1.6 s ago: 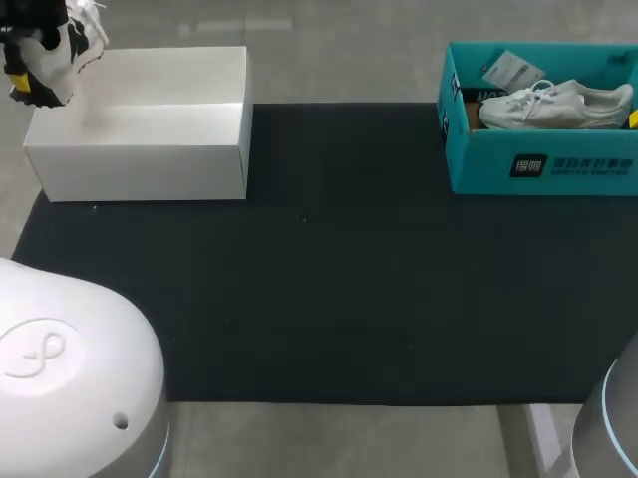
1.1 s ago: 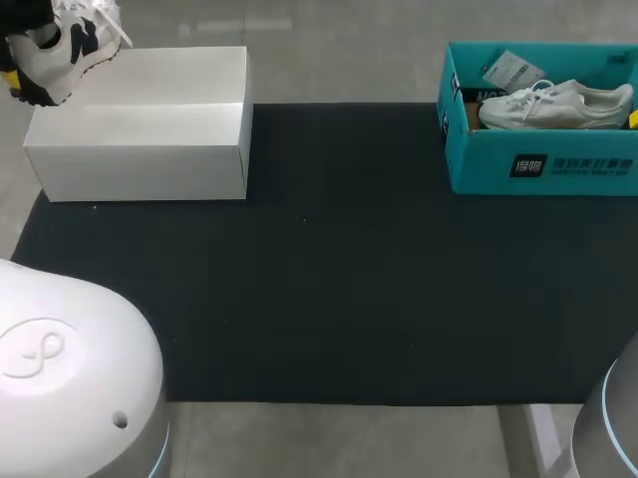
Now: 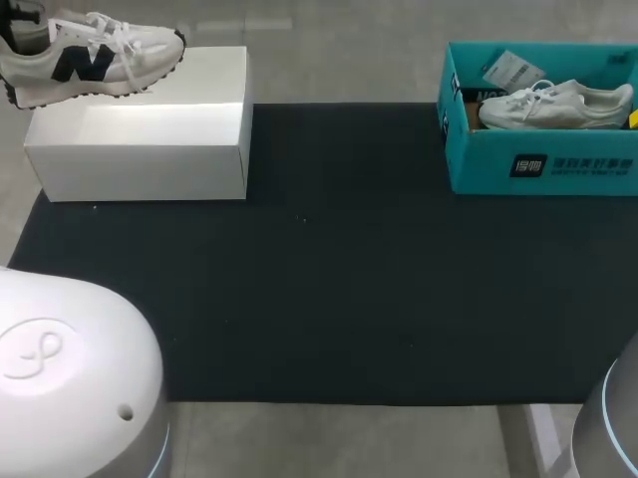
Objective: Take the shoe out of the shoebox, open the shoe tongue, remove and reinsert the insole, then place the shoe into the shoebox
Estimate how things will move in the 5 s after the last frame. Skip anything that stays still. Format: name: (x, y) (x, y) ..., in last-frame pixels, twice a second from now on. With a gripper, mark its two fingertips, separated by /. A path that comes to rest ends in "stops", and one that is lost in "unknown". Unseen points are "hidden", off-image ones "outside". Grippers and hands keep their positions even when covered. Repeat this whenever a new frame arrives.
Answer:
white sneaker with black logo: (90, 62) (93, 72) (97, 82) (111, 93) (128, 106) (138, 132) (142, 145) (146, 152) stops
left gripper: (2, 78)/(17, 70) (7, 74)/(24, 69) (11, 70)/(31, 69) (28, 86)/(47, 84) (48, 106)/(65, 103) (59, 134)/(77, 131) (59, 150)/(80, 148) (61, 153)/(89, 152) (49, 139)/(98, 142) (42, 107)/(92, 108) (34, 75)/(85, 74)

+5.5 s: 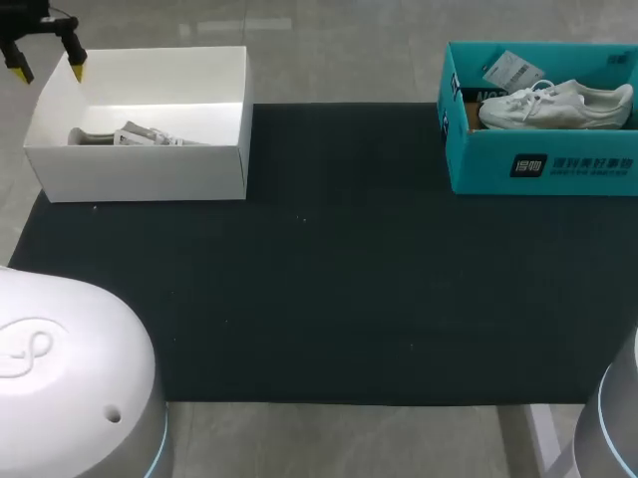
right gripper: outside outside (632, 76)/(636, 80) (631, 72)/(636, 76) (629, 79)/(636, 84) (620, 85)/(636, 91) (612, 88)/(636, 95) (605, 93)/(636, 101) (599, 96)/(636, 107) (594, 102)/(636, 115) (594, 109)/(636, 122)

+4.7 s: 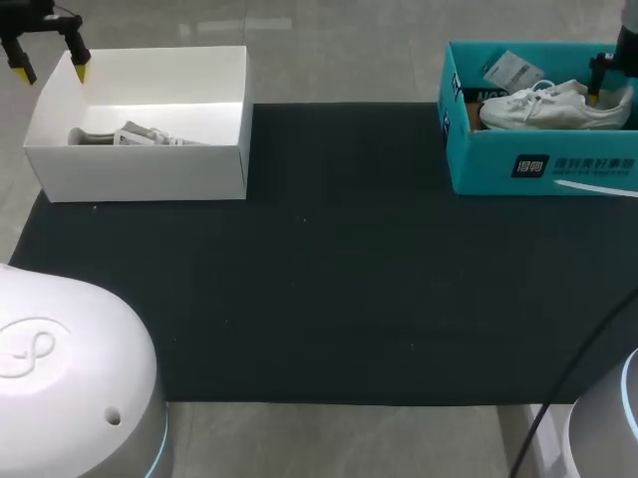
plain white sneaker: (557, 113) (557, 113) (554, 112) (555, 108) (561, 94) (574, 68) (584, 42) (590, 28) (594, 19) (589, 21) (564, 32)
right gripper: (592, 106)/(636, 118) (595, 112)/(636, 124) (606, 113)/(633, 122) (614, 111)/(633, 119) (624, 99)/(636, 109) (636, 70)/(636, 79) (636, 43)/(636, 52) outside outside outside (635, 29)/(636, 36)

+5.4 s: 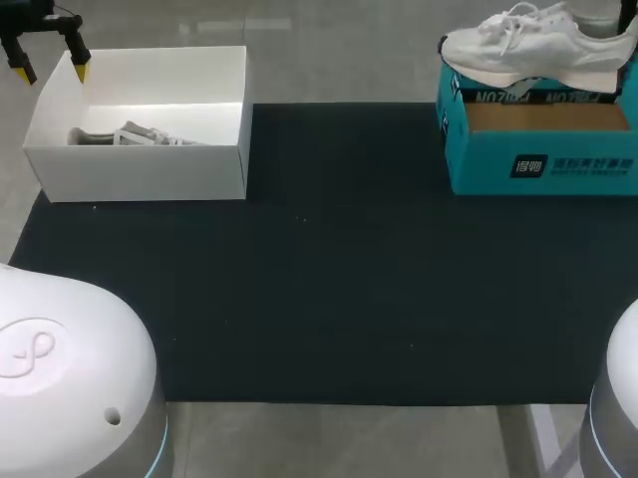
plain white sneaker: (538, 51) (480, 90) (431, 127) (408, 148) (398, 158) (390, 175) (382, 197) (367, 233) (373, 272) (373, 280) (374, 282)
right gripper: (621, 48)/(636, 55) (564, 88)/(585, 93) (516, 129)/(537, 135) (493, 150)/(513, 157) (483, 162)/(503, 169) (476, 177)/(496, 184) (467, 198)/(486, 205) (451, 233)/(471, 240) (451, 268)/(471, 274) (445, 276)/(469, 282) (424, 266)/(473, 266)

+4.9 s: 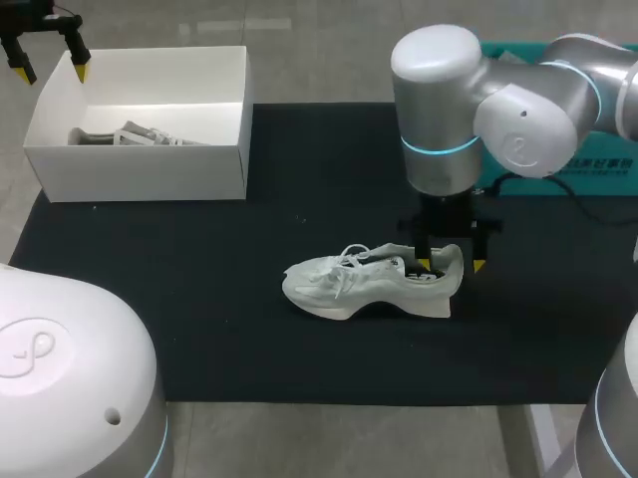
right gripper: (429, 271)/(475, 273) (404, 247)/(465, 238) (412, 254)/(454, 234) (422, 256)/(445, 224) (435, 254)/(443, 213) (452, 264)/(453, 217) (467, 280)/(468, 231) (459, 292)/(463, 244) (442, 299)/(447, 254) (430, 302)/(435, 262) (426, 302)/(431, 266)

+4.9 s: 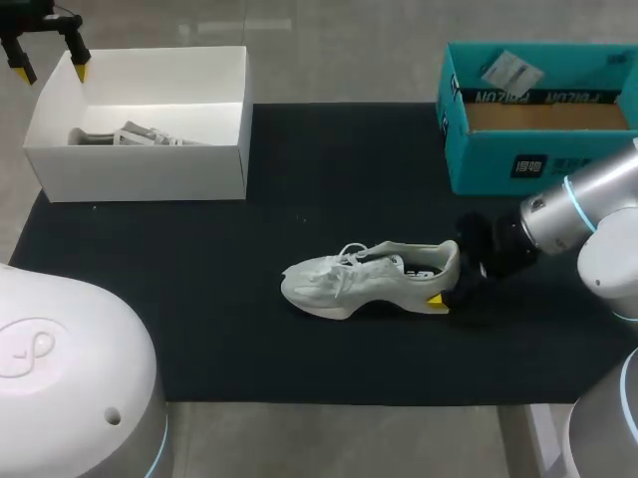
left gripper: (30, 85)/(83, 84) (30, 85)/(83, 84) (30, 85)/(83, 84) (33, 86)/(88, 80) (68, 86)/(122, 67) (128, 82)/(171, 51) (145, 88)/(183, 52) (175, 104)/(195, 66) (232, 121)/(228, 84) (255, 123)/(218, 100) (279, 121)/(227, 103)

